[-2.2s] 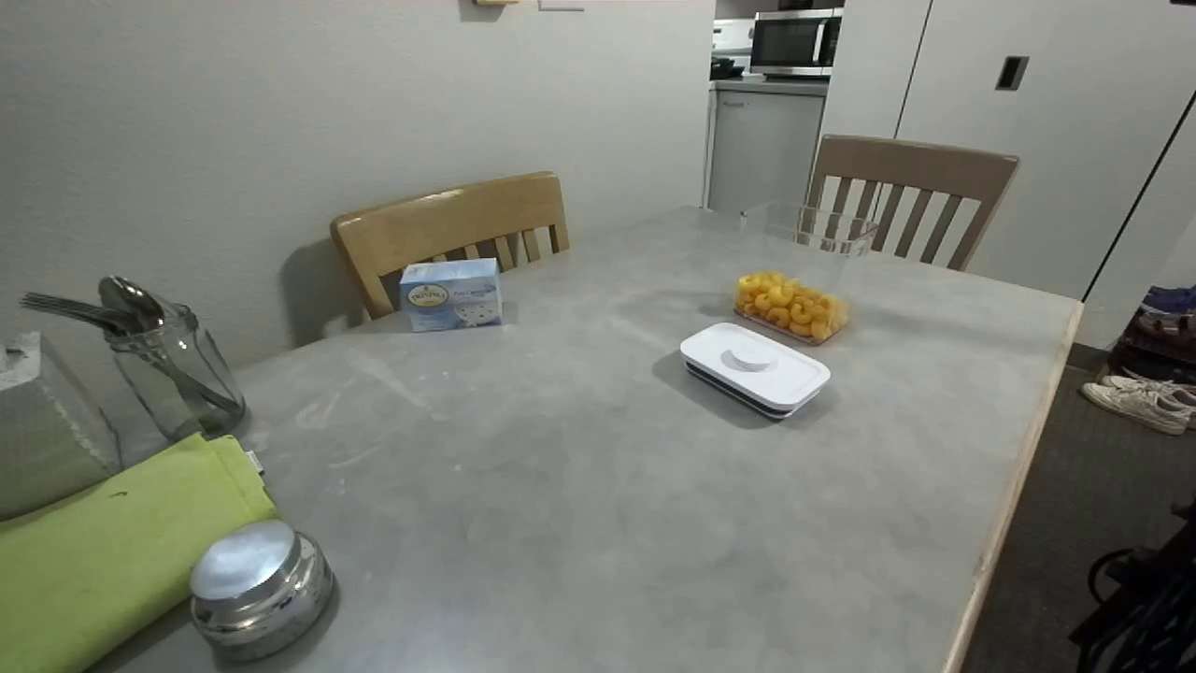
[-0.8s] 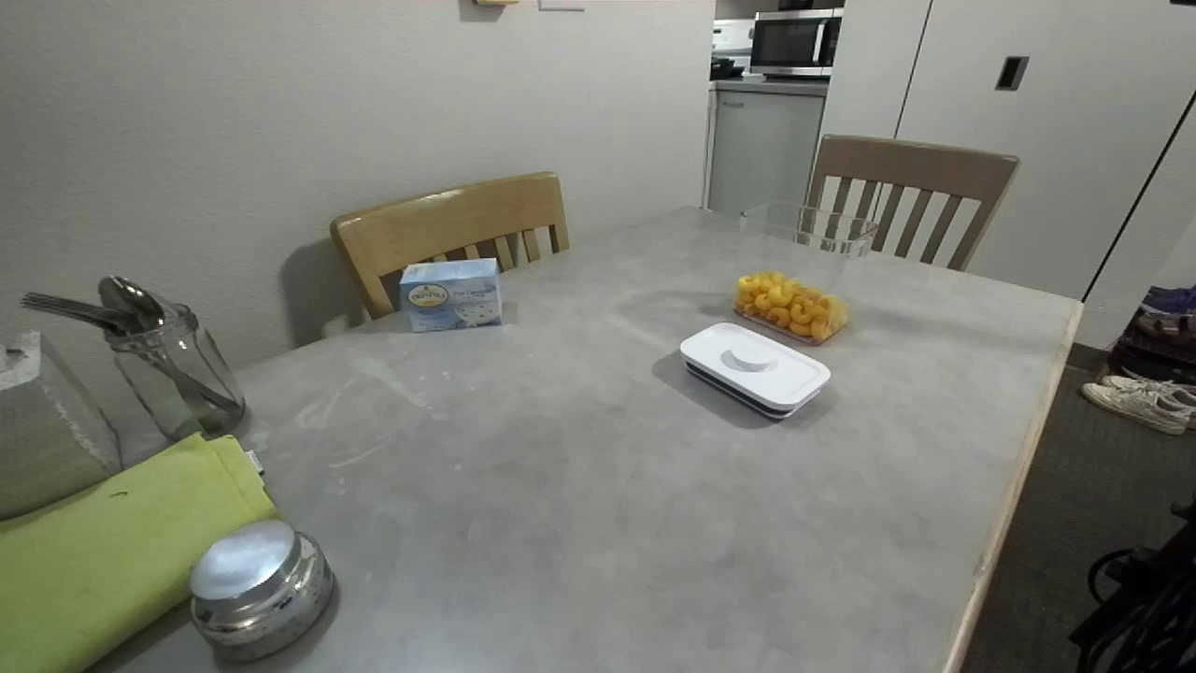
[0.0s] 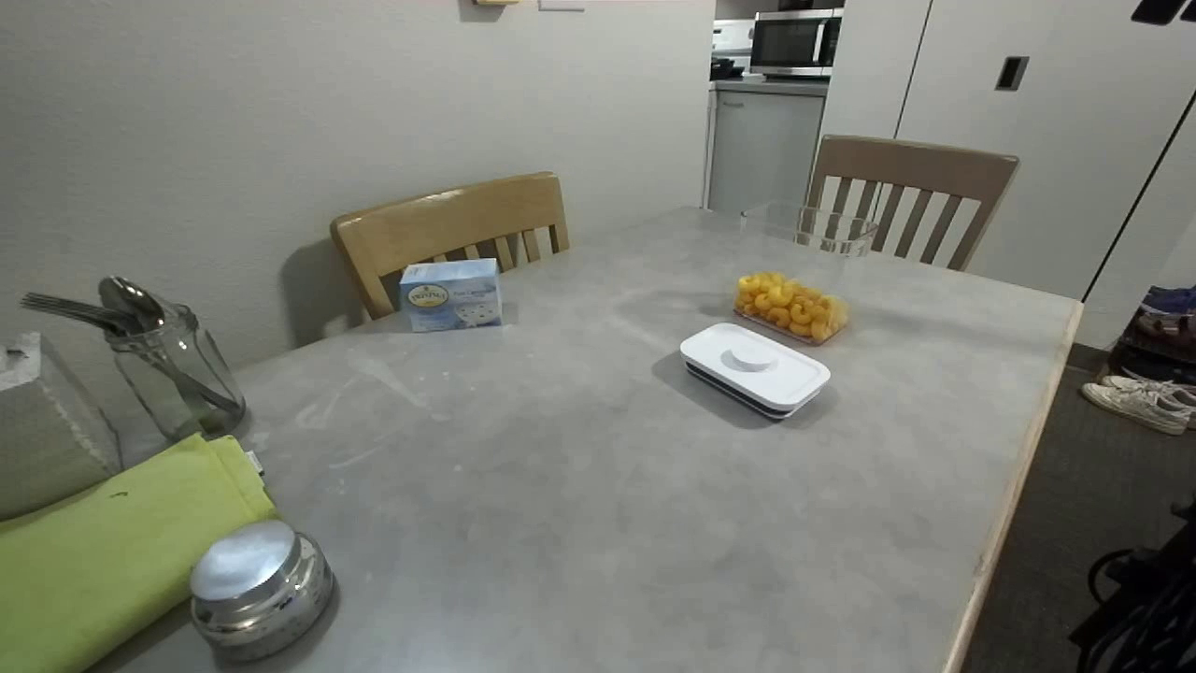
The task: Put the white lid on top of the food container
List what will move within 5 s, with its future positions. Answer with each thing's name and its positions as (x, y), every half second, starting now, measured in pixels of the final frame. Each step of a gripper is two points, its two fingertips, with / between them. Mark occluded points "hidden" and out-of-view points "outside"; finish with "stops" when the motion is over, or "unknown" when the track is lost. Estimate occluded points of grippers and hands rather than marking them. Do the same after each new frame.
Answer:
gripper: (1194, 18)/(1152, 21) (1159, 3)/(1123, 7) (1009, 46)/(996, 55) (973, 84)/(964, 93) (963, 103)/(951, 113) (901, 150)/(891, 166) (826, 213)/(821, 232) (821, 218)/(815, 238) (831, 255)/(822, 284) (777, 292)/(758, 320) (753, 309)/(722, 336)

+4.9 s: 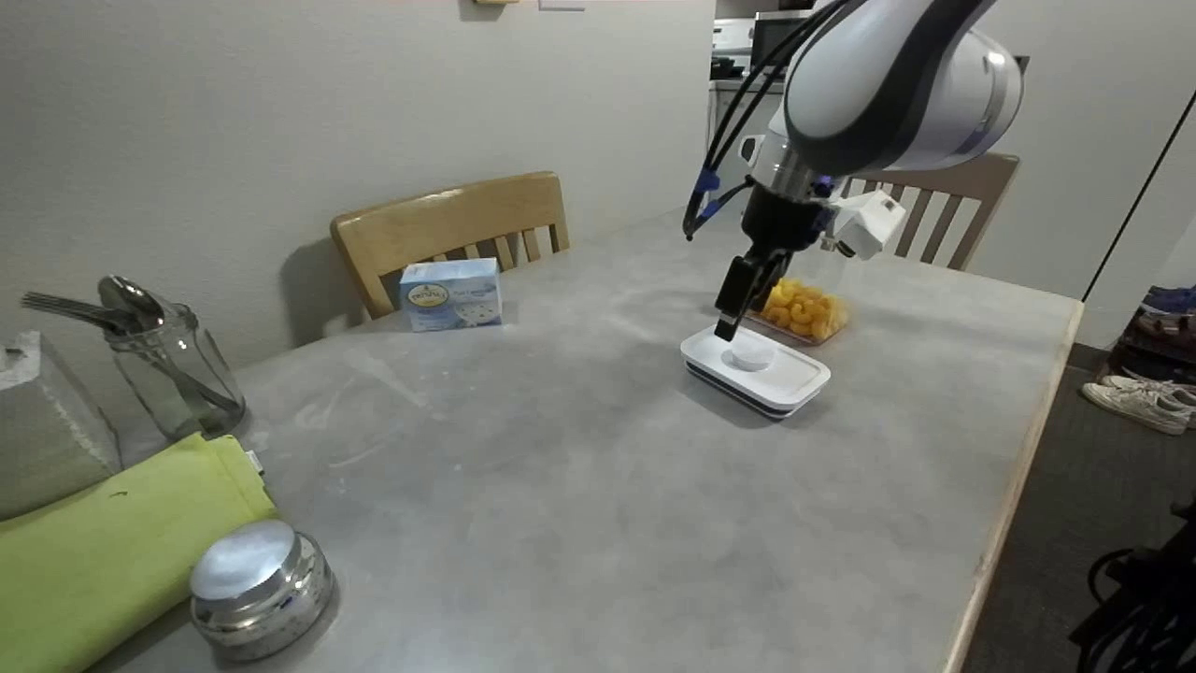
white rectangular lid: (753, 370) (753, 370) (753, 370) (753, 370) (753, 370) (753, 370) (746, 370) (738, 361) (728, 343) (715, 267) (722, 193)
gripper: (752, 309)/(725, 336) (754, 311)/(710, 331) (768, 323)/(717, 340) (805, 343)/(750, 361) (789, 336)/(739, 355) (774, 349)/(734, 366) (763, 350)/(734, 363) (755, 350)/(734, 361) (739, 331)/(721, 341) (724, 253)/(708, 262) (733, 175)/(717, 184)

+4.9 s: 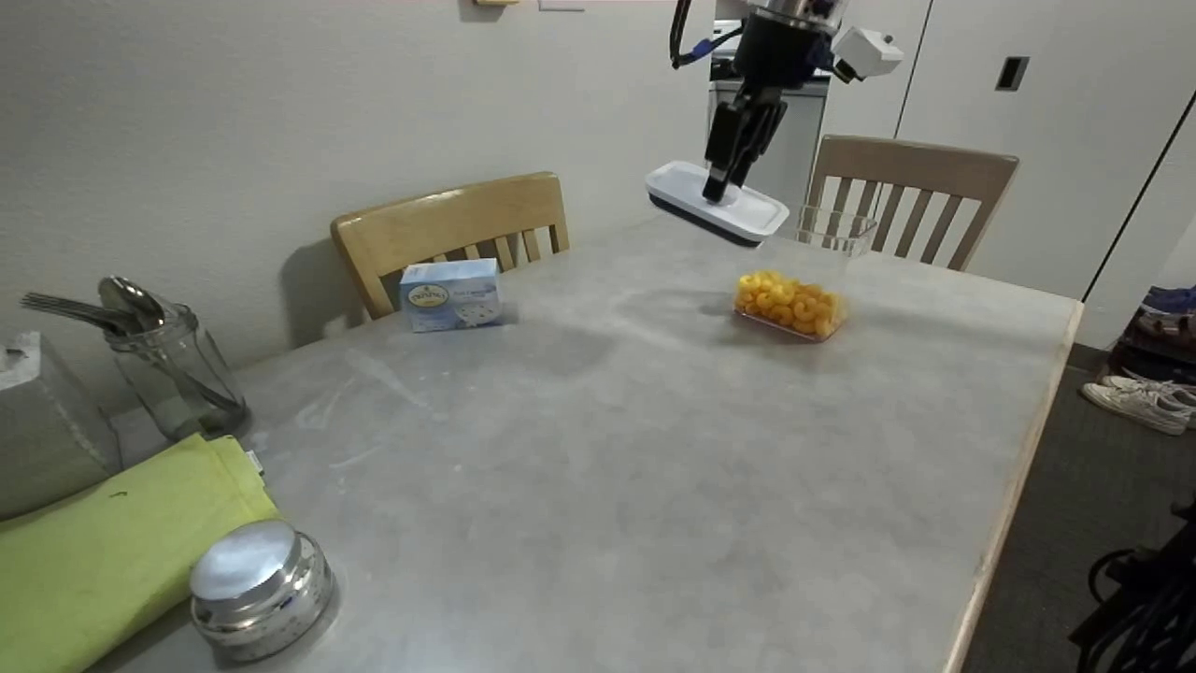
white rectangular lid: (718, 202) (749, 134) (789, 132) (799, 166) (804, 202) (810, 200) (819, 198) (824, 205) (824, 221) stops
gripper: (730, 187)/(714, 196) (762, 117)/(742, 126) (806, 114)/(785, 124) (819, 147)/(799, 155) (817, 189)/(799, 195) (822, 187)/(805, 193) (832, 185)/(814, 189) (836, 194)/(819, 198) (837, 206)/(819, 211) stops

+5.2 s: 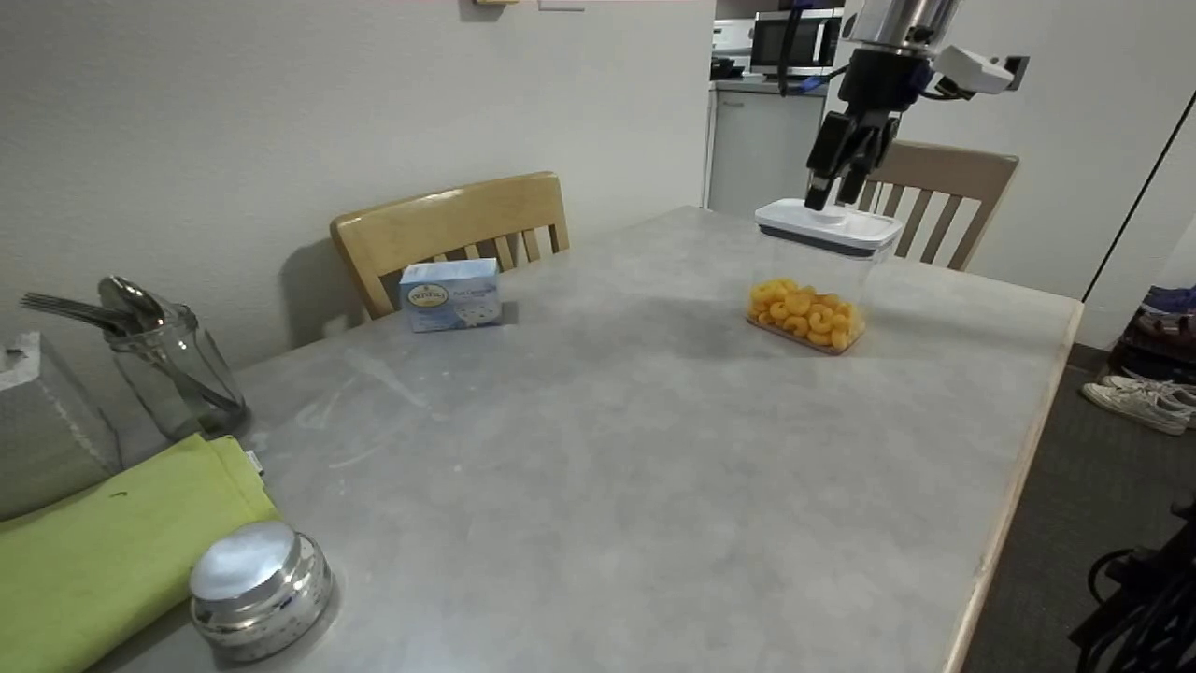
gripper: (845, 201)/(817, 209) (832, 206)/(817, 210) (824, 208)/(823, 208) (822, 206)/(822, 206) (802, 209)/(801, 209) (800, 211)/(800, 211) (805, 211)/(805, 211) (808, 218)/(808, 218) (808, 224)/(807, 224) (800, 219)/(800, 219) (788, 170)/(788, 170)

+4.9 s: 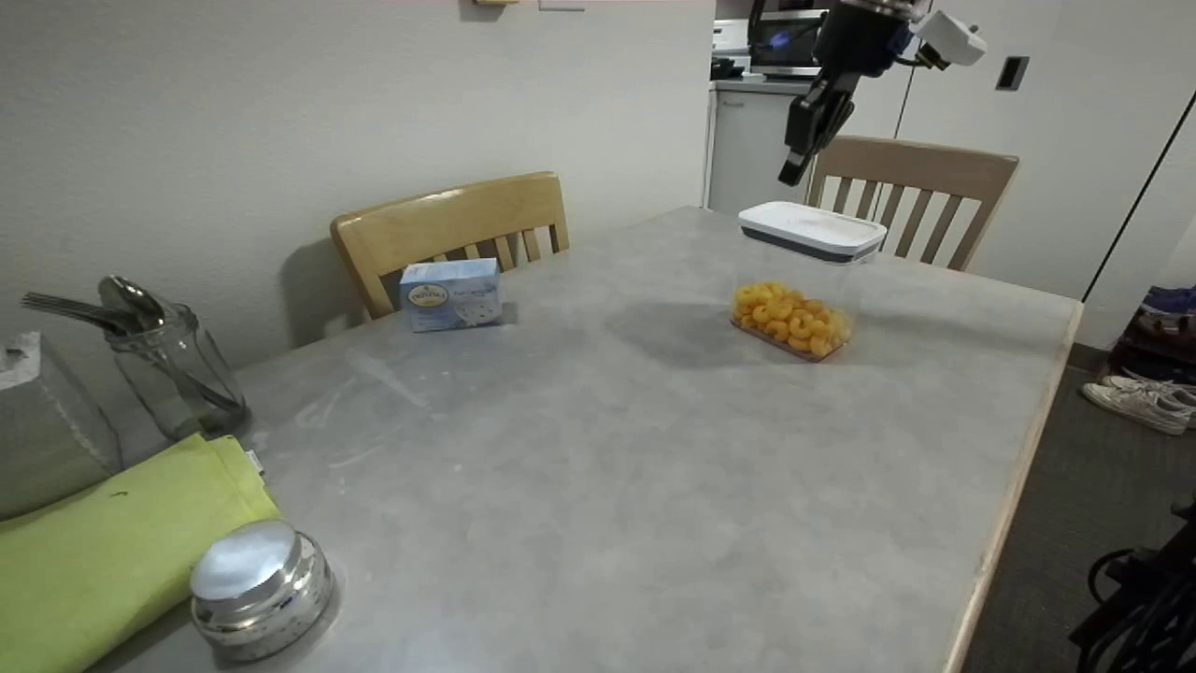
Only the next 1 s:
gripper: (789, 182)/(789, 183) (791, 163)/(784, 166) (802, 155)/(780, 162)

